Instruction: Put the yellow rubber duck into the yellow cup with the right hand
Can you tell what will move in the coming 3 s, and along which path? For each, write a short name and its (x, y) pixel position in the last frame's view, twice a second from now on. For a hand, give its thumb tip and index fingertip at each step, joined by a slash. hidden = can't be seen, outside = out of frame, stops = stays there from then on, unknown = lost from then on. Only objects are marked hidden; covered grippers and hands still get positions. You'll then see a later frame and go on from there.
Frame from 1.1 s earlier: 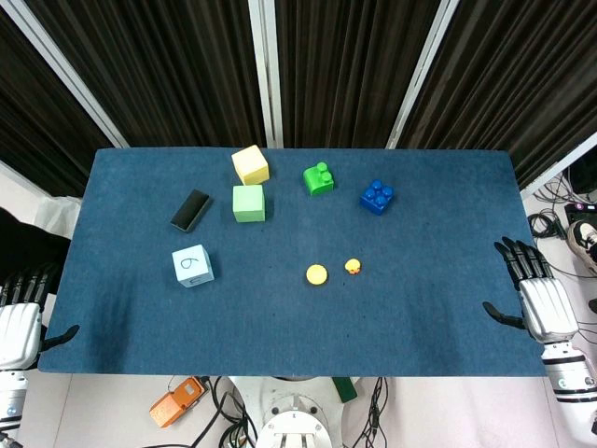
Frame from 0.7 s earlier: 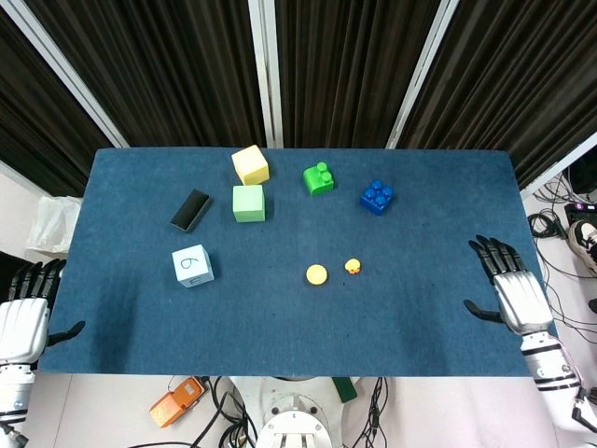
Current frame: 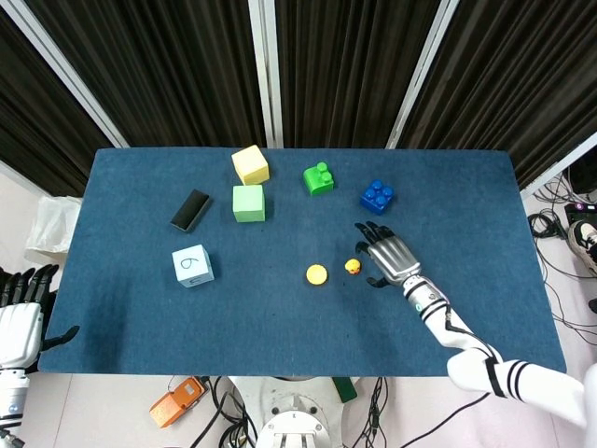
yellow rubber duck: (353, 266) (352, 266) (344, 265) (329, 267) (318, 272) stops
right robot hand: (368, 280)/(357, 250) (358, 274)/(350, 252) (348, 272)/(342, 255) (334, 274)/(326, 257) (326, 278)/(313, 256) (352, 270)/(334, 233) (440, 257)/(437, 207)

